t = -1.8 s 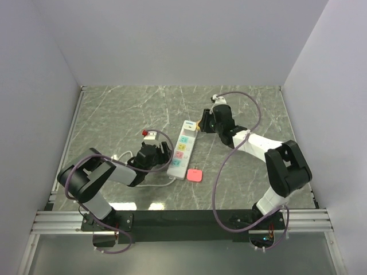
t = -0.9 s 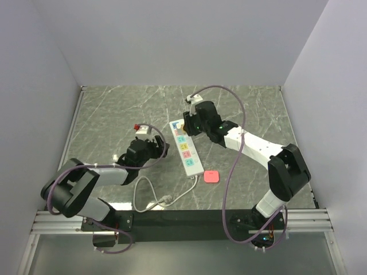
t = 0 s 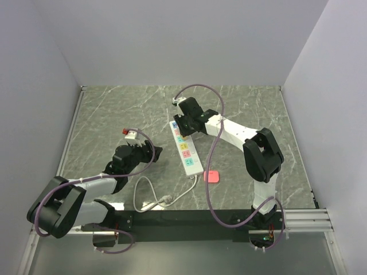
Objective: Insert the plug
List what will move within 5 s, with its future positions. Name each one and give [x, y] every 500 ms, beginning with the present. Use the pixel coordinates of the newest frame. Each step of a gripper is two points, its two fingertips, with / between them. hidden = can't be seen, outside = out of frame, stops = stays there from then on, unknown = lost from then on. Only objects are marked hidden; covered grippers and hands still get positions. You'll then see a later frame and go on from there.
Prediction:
robot's right gripper: [182, 133]/[187, 131] [182, 134]/[187, 131] [180, 135]/[185, 133] [182, 134]/[187, 132] [181, 134]/[186, 132] [181, 133]/[186, 131] [181, 134]/[187, 132] [180, 135]/[185, 133] [179, 135]/[185, 133] [177, 143]/[192, 136] [192, 153]/[210, 149]

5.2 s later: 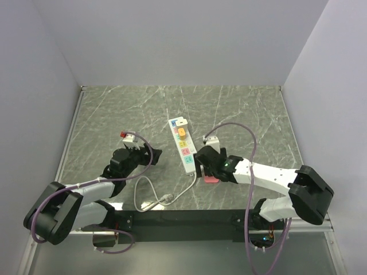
pink square plug: [212, 176] [211, 177] hidden hidden hidden hidden [179, 168] [174, 151] [172, 147] [174, 148] [176, 148]
robot's left gripper: [148, 148]/[161, 150] [148, 149]/[161, 151] [150, 150]/[163, 152] [169, 160]/[177, 166] [172, 165]/[179, 170] [179, 169]/[181, 172] [180, 161]/[180, 163] [168, 144]/[170, 145] [167, 143]/[168, 145] [168, 143]/[169, 145] [171, 144]/[172, 146]
robot's right gripper: [200, 169]/[218, 166] [203, 177]/[220, 175] [204, 179]/[217, 176] [184, 177]/[196, 168] [177, 181]/[187, 170] [177, 182]/[186, 170] [177, 173]/[187, 160] [183, 142]/[195, 129] [183, 146]/[190, 134] [178, 153]/[180, 143] [178, 152]/[178, 146]

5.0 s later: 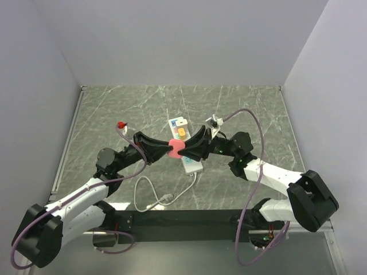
pink square plug: [176, 148] [178, 150] [180, 153] [180, 157] [180, 159] [180, 160] [181, 162] [181, 162] [184, 147] [188, 133] [188, 132]
robot's left gripper: [171, 144]/[172, 146] [172, 144]/[175, 154] [167, 146]/[172, 160] [171, 150]/[174, 159] [173, 155]/[174, 160] [174, 158]/[174, 161] [174, 160]/[174, 163] [174, 158]/[174, 165] [162, 139]/[170, 155] [144, 131]/[158, 139] [139, 132]/[153, 139]
robot's right gripper: [178, 152]/[178, 146] [176, 154]/[176, 151] [179, 155]/[179, 152] [178, 160]/[178, 157] [179, 162]/[178, 159] [179, 163]/[178, 160] [180, 165]/[179, 162] [179, 165]/[178, 162] [181, 149]/[181, 146] [187, 132]/[190, 131] [185, 134]/[188, 133]

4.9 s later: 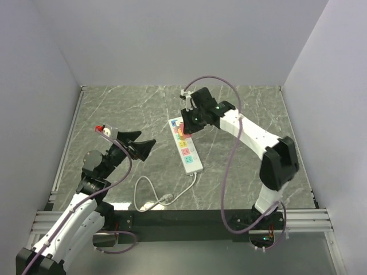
pink square plug: [186, 130] [191, 138] [190, 140] [188, 141] [190, 147] [193, 153] [194, 156] [192, 153] stops
robot's right gripper: [185, 132]/[187, 131] [189, 140]/[192, 139] [187, 142]/[189, 141] [186, 142]/[189, 141] [187, 148]/[190, 147] [189, 152]/[192, 150] [192, 158]/[195, 157] [190, 155]/[192, 154] stops

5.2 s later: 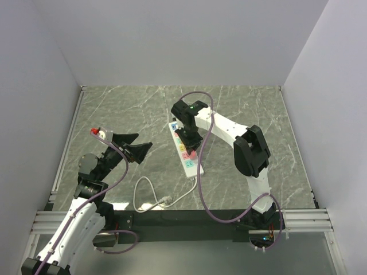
pink square plug: [192, 152] [193, 151] [192, 145] [184, 158] [183, 159] [183, 159] [181, 165] [178, 168] [177, 167] [178, 167] [185, 151]
robot's left gripper: [138, 134]/[151, 142] [137, 134]/[151, 142] [140, 137]/[152, 148] [160, 145]/[164, 160] [173, 147]/[179, 160] [179, 156]/[180, 160] [177, 166]/[177, 170] [173, 167]/[173, 171] [173, 166]/[172, 170] [174, 166]/[173, 169] [173, 153]/[174, 169]
robot's right gripper: [190, 154]/[193, 152] [192, 154]/[196, 152] [189, 147]/[192, 146] [182, 161]/[184, 159] [181, 162]/[182, 159] [182, 162]/[183, 159] [180, 170]/[181, 166] [181, 175]/[181, 164] [186, 175]/[184, 162] [179, 172]/[178, 163] [179, 159]/[179, 155]

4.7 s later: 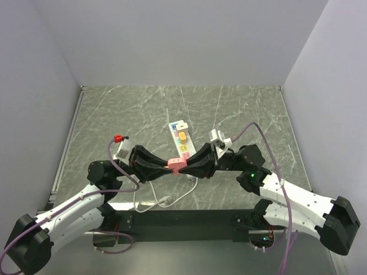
pink square plug: [177, 166] [193, 138] [186, 136] [188, 144] [190, 149] [191, 150] stops
robot's left gripper: [173, 165]/[173, 169] [164, 143]/[170, 161] [145, 134]/[158, 143] [143, 134]/[157, 141] [142, 134]/[156, 140] stops
robot's right gripper: [178, 169]/[178, 165] [191, 141]/[193, 137] [186, 139]/[189, 137] [184, 143]/[187, 142] [190, 150]/[193, 149] [190, 150]/[193, 149] [190, 151]/[193, 150] [189, 152]/[192, 151] stops

